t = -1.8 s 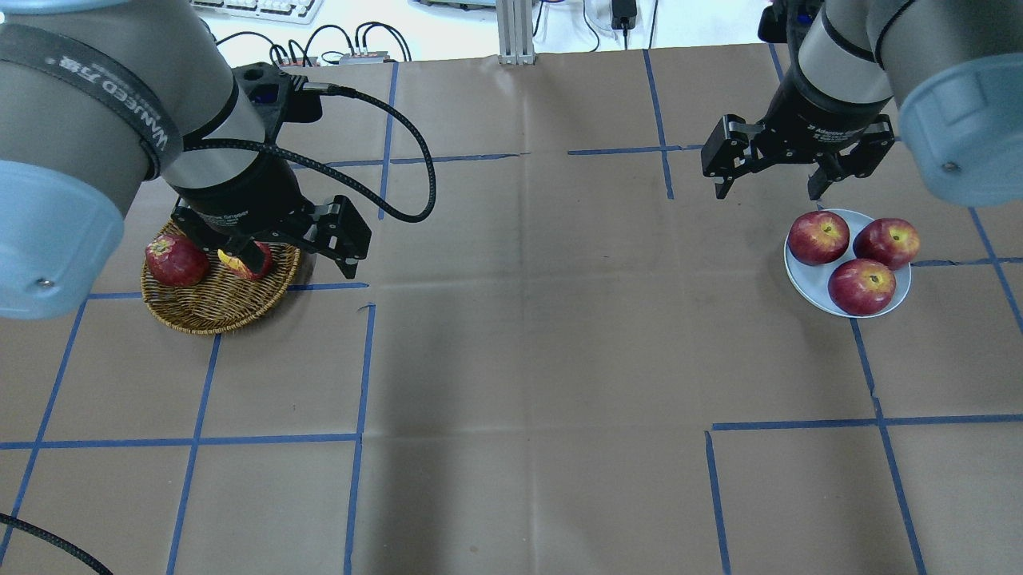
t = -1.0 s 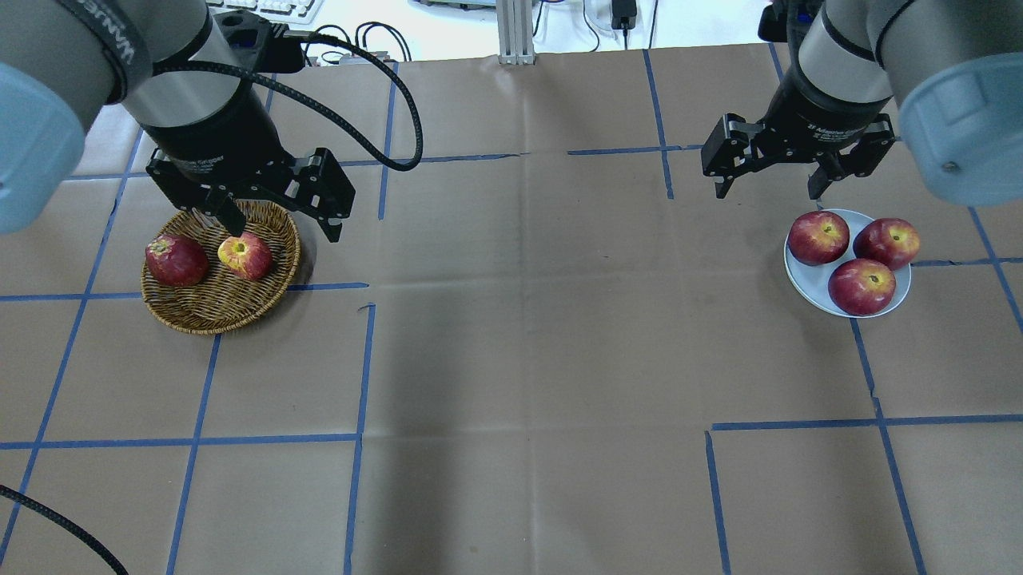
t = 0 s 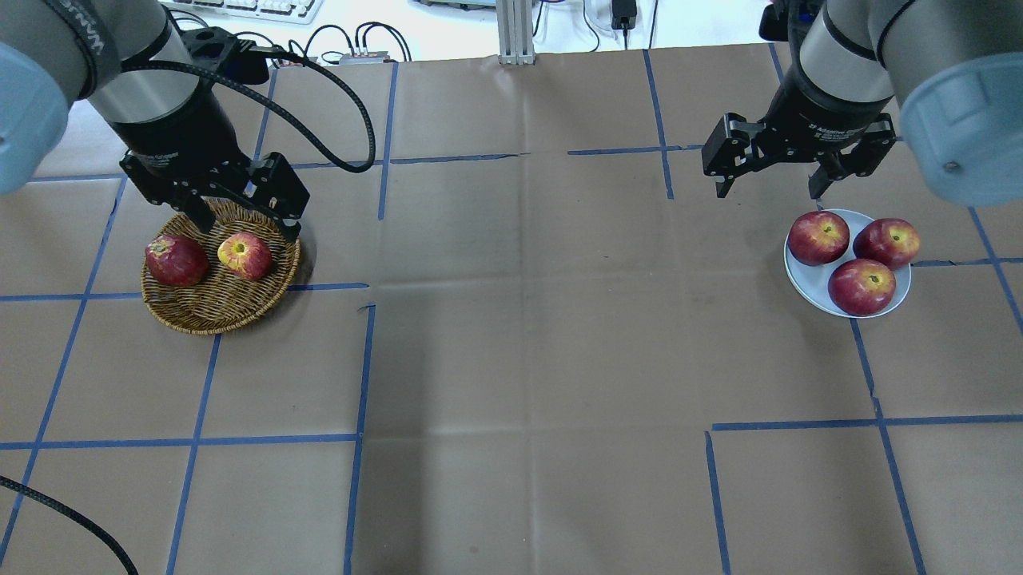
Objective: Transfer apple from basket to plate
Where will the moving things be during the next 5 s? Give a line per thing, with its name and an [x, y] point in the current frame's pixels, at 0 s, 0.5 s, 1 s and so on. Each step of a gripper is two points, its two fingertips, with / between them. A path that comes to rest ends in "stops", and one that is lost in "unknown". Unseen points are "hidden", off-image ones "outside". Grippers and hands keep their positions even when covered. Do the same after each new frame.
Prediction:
red-yellow apple: [245, 256] [245, 256] [245, 256] [245, 256] [244, 256] [240, 249] [264, 225] [377, 218] [462, 237] [501, 254] [524, 264]
robot's left gripper: [218, 230]/[297, 239] [188, 195]/[253, 209] [187, 210]/[242, 224] [210, 232]/[259, 246] [224, 245]/[272, 257] [237, 253]/[271, 261] [240, 220]/[275, 226] [380, 221]/[419, 219] [489, 254]/[525, 250] [505, 263]/[540, 260] [507, 263]/[541, 260]

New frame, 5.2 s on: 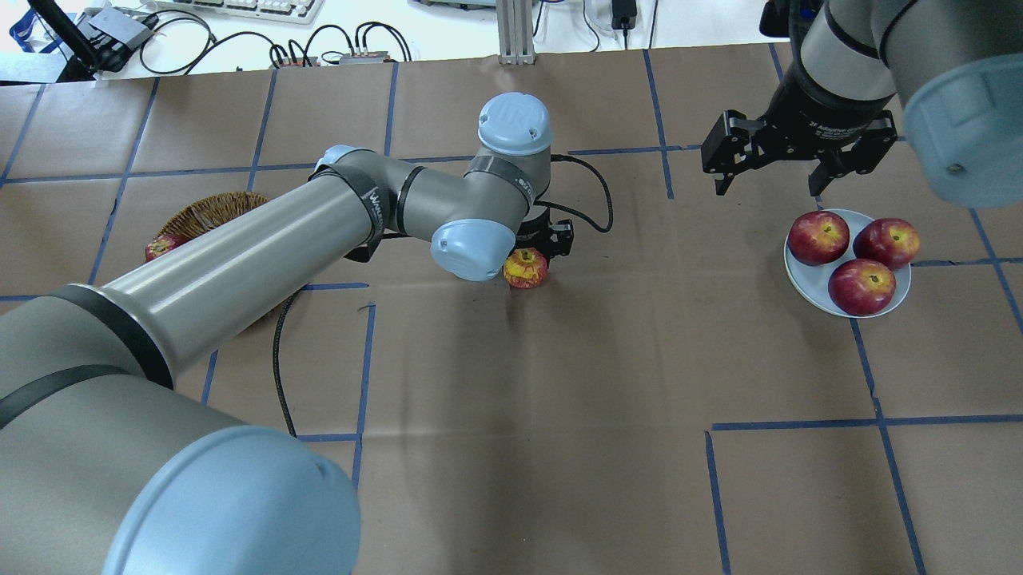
red-yellow apple: [524, 264] [524, 264] [524, 264] [524, 264] [524, 264] [524, 264] [524, 264] [524, 264] [524, 264] [524, 261] [556, 213]
robot's left gripper: [506, 265]/[542, 261] [499, 259]/[551, 255] [436, 212]/[500, 210] [281, 203]/[358, 205] [244, 208]/[323, 211] [249, 207]/[326, 212] [242, 211]/[322, 217] stops
robot's right gripper: [723, 186]/[808, 187] [722, 187]/[807, 189] [723, 186]/[809, 188] [726, 180]/[814, 182] [685, 172]/[769, 177] [567, 176]/[640, 181] [508, 212]/[572, 217] [501, 243]/[558, 248] [503, 261]/[557, 265] [510, 256]/[547, 259] [532, 212]/[569, 214]

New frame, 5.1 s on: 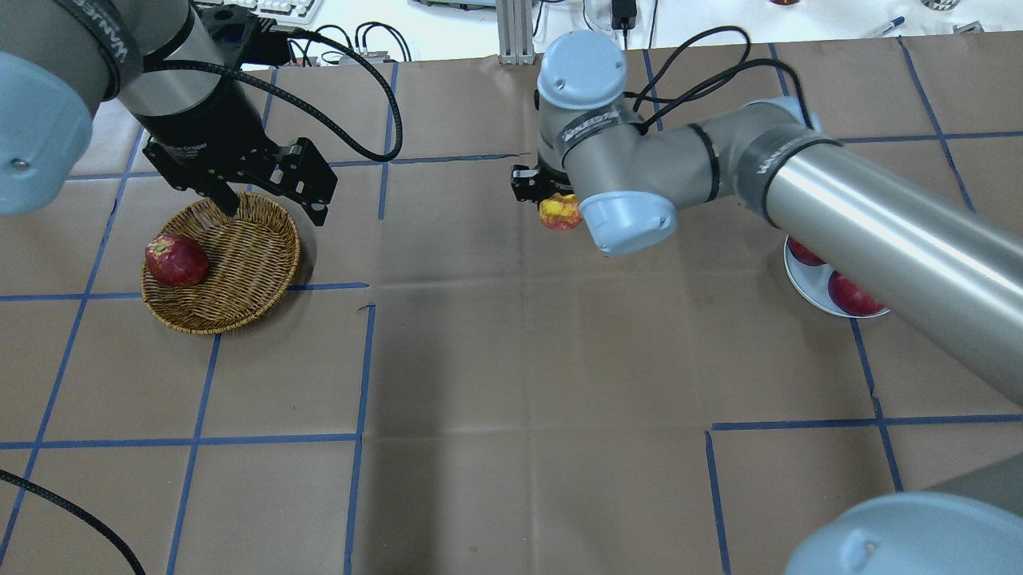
red-yellow apple: [561, 206] [706, 175] [823, 179] [883, 201] [879, 219] [877, 236] stops
robot's right gripper: [544, 204]/[582, 206] [699, 164]/[741, 161] [842, 178]/[883, 170] [853, 214]/[891, 204] [853, 234]/[891, 226] [852, 235]/[894, 226] [859, 205]/[921, 191] [865, 162]/[932, 147] [799, 170]/[875, 159] [735, 180]/[819, 170] [728, 184]/[815, 176]

